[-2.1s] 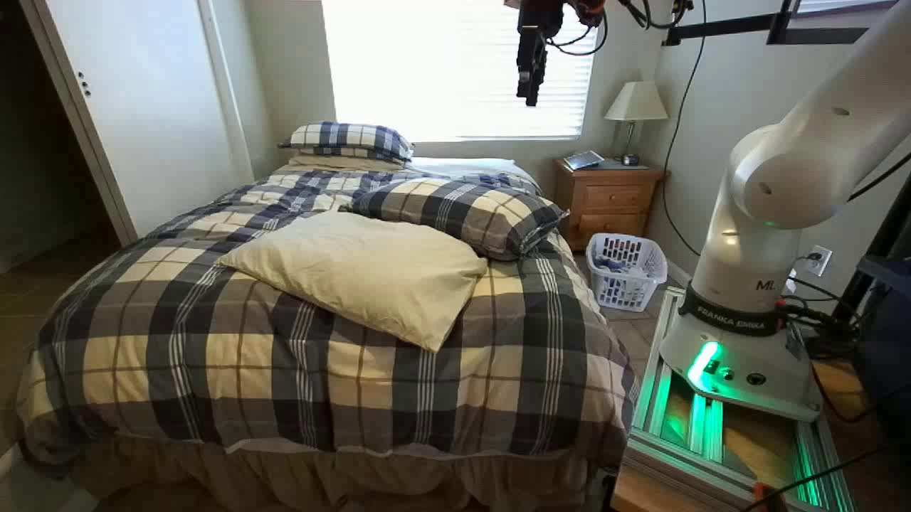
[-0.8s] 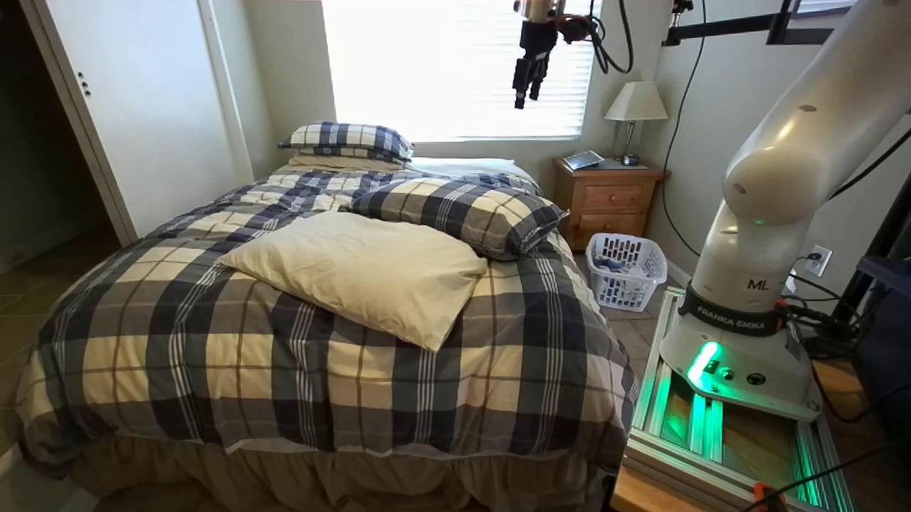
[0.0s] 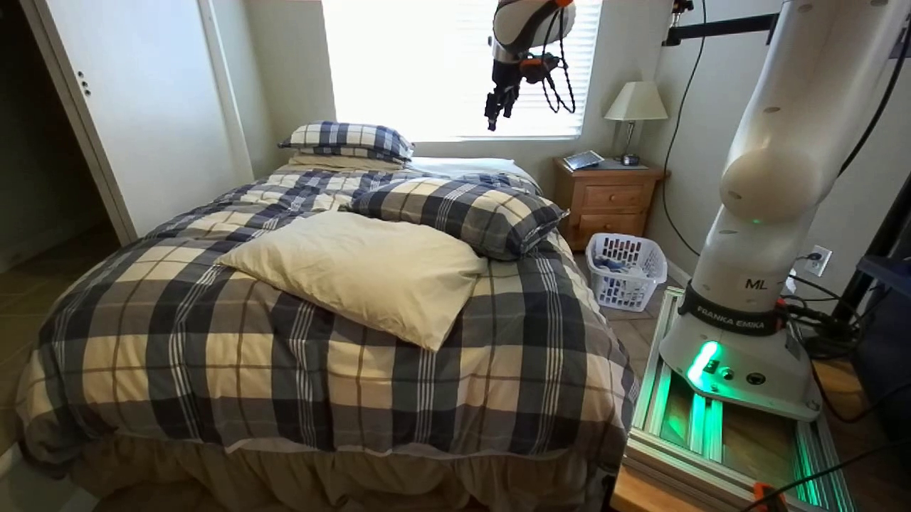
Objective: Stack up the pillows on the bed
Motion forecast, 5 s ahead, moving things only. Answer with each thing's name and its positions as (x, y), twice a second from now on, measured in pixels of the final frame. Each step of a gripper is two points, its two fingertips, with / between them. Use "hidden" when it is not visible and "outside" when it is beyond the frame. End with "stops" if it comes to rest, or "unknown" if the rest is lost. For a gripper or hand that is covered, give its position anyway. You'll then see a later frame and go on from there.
navy and cream plaid pillow: (461, 215) (461, 215) (461, 215) (461, 215) (461, 215) (461, 215) (461, 215) (461, 214) (460, 208) (458, 198) (457, 188)
gripper: (507, 117)/(493, 130) (505, 121)/(490, 133) (485, 139)/(470, 149) (478, 161)/(463, 170) (474, 181)/(459, 191) (473, 197)/(459, 207) (470, 205)/(463, 210) (468, 202)/(468, 203) (467, 185)/(466, 185) (469, 161)/(469, 161) (468, 140)/(467, 140)

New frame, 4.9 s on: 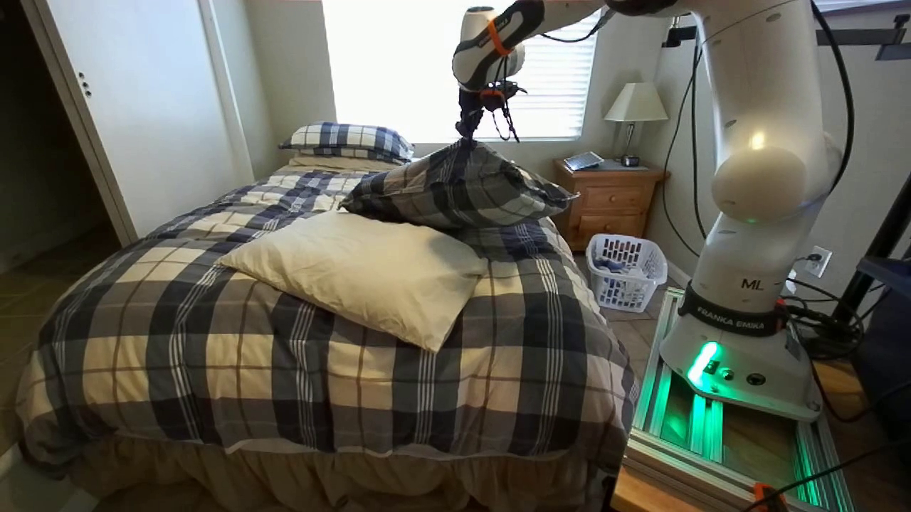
navy and cream plaid pillow: (457, 189) (457, 182) (457, 181) (451, 173) (431, 158) (394, 148) (378, 153) (373, 164) (368, 172) (377, 205) (388, 231)
gripper: (468, 143)/(468, 143) (462, 122)/(462, 122) (464, 131)/(463, 132) (453, 119)/(453, 119) (431, 96)/(431, 97) (403, 71)/(403, 72) (384, 76)/(384, 77) (376, 90)/(376, 91) (366, 101)/(366, 102) (359, 108)/(355, 116) (362, 98)/(347, 116)

